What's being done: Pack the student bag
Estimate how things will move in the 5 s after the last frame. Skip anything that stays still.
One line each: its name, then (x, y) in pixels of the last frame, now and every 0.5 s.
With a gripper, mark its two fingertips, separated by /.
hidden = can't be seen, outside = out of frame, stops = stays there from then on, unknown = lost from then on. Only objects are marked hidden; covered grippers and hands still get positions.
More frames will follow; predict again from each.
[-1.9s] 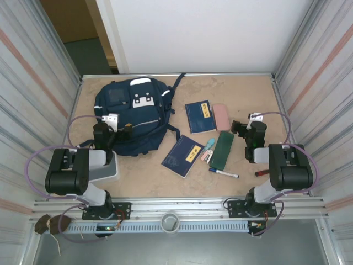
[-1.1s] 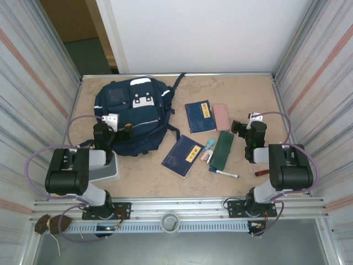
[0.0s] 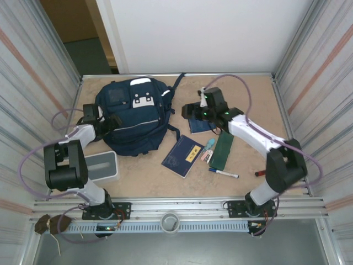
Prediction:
navy backpack: (135, 115) (138, 114) (143, 110) (147, 104) (138, 107) (138, 107) (140, 105) (141, 104) (141, 104) (141, 104) (145, 104)
robot's left gripper: (108, 130)/(118, 123) (116, 128)/(120, 126) (122, 122)/(123, 121) (122, 95)/(127, 92) (113, 99)/(122, 93) (129, 137)/(140, 133) (145, 145)/(155, 148) (143, 136)/(150, 139) (142, 128)/(148, 130) (145, 126)/(149, 127) (145, 124)/(145, 124)
robot's right gripper: (184, 111)/(200, 111) (167, 105)/(176, 108) (173, 103)/(175, 104) (156, 113)/(159, 114) (175, 112)/(187, 116) (172, 118)/(175, 120) (172, 103)/(172, 103) (170, 102)/(170, 102) (170, 101)/(170, 102) (170, 101)/(170, 102) (172, 104)/(172, 104)

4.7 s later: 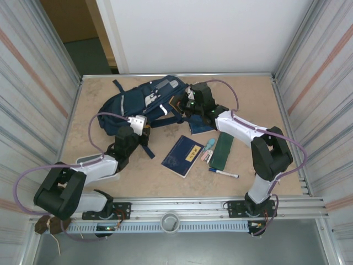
navy backpack: (141, 104) (147, 104) (153, 103) (159, 103) (160, 105) (161, 105) (164, 105) (166, 109) (167, 109) stops
robot's left gripper: (145, 125)/(149, 126) (141, 125)/(142, 125) (136, 131)/(137, 131) (154, 133)/(155, 133) (160, 138)/(160, 138) (153, 138)/(154, 138) (149, 138)/(150, 138) (164, 139)/(165, 139) (161, 138)/(161, 138) (152, 135)/(152, 135) (170, 134)/(170, 134)
robot's right gripper: (170, 102)/(170, 102) (173, 106)/(173, 106) (184, 105)/(184, 106) (198, 95)/(203, 99) (181, 122)/(192, 130) (185, 121)/(186, 122) (191, 106)/(193, 107) (184, 123)/(196, 130) (184, 125)/(185, 126) (189, 112)/(191, 113) (189, 119)/(201, 125)

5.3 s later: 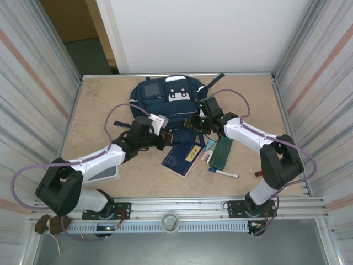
navy backpack: (169, 108) (172, 106) (170, 106) (168, 105) (169, 105) (161, 106) (154, 108) (153, 108) (149, 109) (141, 110) (140, 110)
robot's left gripper: (172, 137)/(173, 137) (159, 134)/(159, 134) (162, 132)/(162, 132) (169, 132)/(170, 132) (144, 131)/(145, 131) (120, 129)/(130, 126) (148, 113)/(162, 119) (161, 117)/(170, 126) (152, 109)/(152, 110) (142, 109)/(148, 109) (159, 145)/(168, 147)
robot's right gripper: (187, 124)/(193, 126) (203, 119)/(204, 119) (201, 104)/(209, 107) (194, 125)/(203, 131) (203, 123)/(204, 123) (186, 127)/(187, 127) (187, 125)/(196, 128) (187, 130)/(191, 131) (190, 138)/(201, 137) (183, 158)/(197, 159) (183, 158)/(196, 163)

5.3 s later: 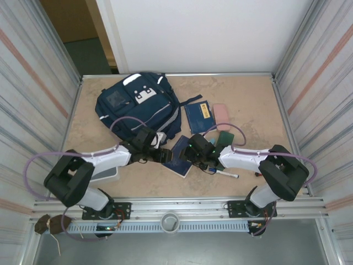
dark navy book with yellow label: (183, 156) (184, 156) (186, 146) (180, 130) (175, 114) (173, 102) (189, 105) (203, 108) (203, 113) (199, 120) (176, 116)
robot's left gripper: (162, 155)/(171, 157) (167, 159)/(172, 160) (159, 144)/(169, 145) (172, 131)/(174, 131) (168, 116)/(168, 116) (165, 105)/(165, 105) (156, 107)/(164, 107) (146, 116)/(158, 123) (152, 120)/(158, 124) (149, 103)/(149, 103) (148, 97)/(149, 97)
robot's right gripper: (183, 156)/(195, 162) (190, 157)/(193, 158) (194, 146)/(195, 146) (190, 130)/(191, 130) (188, 117)/(196, 120) (179, 110)/(182, 113) (195, 108)/(195, 109) (208, 111)/(209, 111) (208, 115)/(209, 116) (207, 121)/(208, 121) (183, 121)/(184, 122)

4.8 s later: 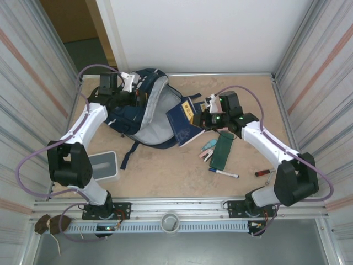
navy backpack: (143, 109) (146, 111) (143, 112) (136, 113) stops
dark navy book with yellow label: (186, 122) (157, 103) (142, 104) hidden hidden hidden hidden hidden hidden hidden hidden
blue book with yellow label: (200, 117) (200, 117) (200, 117) (200, 117) (200, 117) (200, 118) (200, 118) (200, 116) (200, 96) (192, 98) (189, 94)
robot's left gripper: (147, 96)/(148, 96) (150, 97)/(150, 97) (144, 96)/(144, 96) (140, 105)/(150, 106) (179, 118)/(190, 119) (184, 120)/(195, 120) (188, 121)/(193, 121) (184, 123)/(192, 121) (178, 104)/(187, 101) (185, 101)/(186, 100) (181, 96)/(181, 95)
robot's right gripper: (191, 121)/(192, 122) (161, 106)/(162, 106) (166, 107)/(173, 111) (201, 114)/(211, 116) (206, 117)/(216, 119) (204, 118)/(214, 119) (209, 120)/(211, 120) (210, 116)/(210, 116) (213, 98)/(213, 98) (205, 101)/(206, 101) (200, 101)/(205, 104)

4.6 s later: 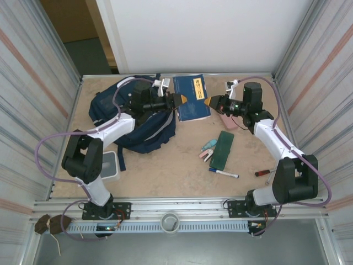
navy backpack: (134, 114) (134, 114) (134, 114) (134, 114) (134, 114) (138, 114) (145, 117) (148, 117) (147, 116) (147, 114) (152, 110)
blue book with yellow label: (191, 98) (189, 94) (190, 92) (204, 96) (205, 98) (199, 107) (182, 120) (156, 110) hidden hidden hidden
robot's left gripper: (185, 101)/(186, 100) (181, 95)/(181, 95) (172, 97)/(176, 97) (142, 111)/(155, 120) (142, 119)/(153, 128) (156, 116)/(157, 117) (150, 101)/(150, 102) (151, 102)/(152, 102) (148, 99)/(149, 100) (156, 109)/(157, 109) (172, 98)/(176, 97)
robot's right gripper: (206, 102)/(206, 102) (199, 101)/(203, 103) (200, 97)/(200, 97) (209, 103)/(209, 104) (211, 104)/(211, 104) (208, 115)/(209, 115) (191, 122)/(192, 123) (157, 113)/(159, 115) (181, 116)/(189, 118) (204, 132)/(218, 134) (196, 129)/(207, 132)

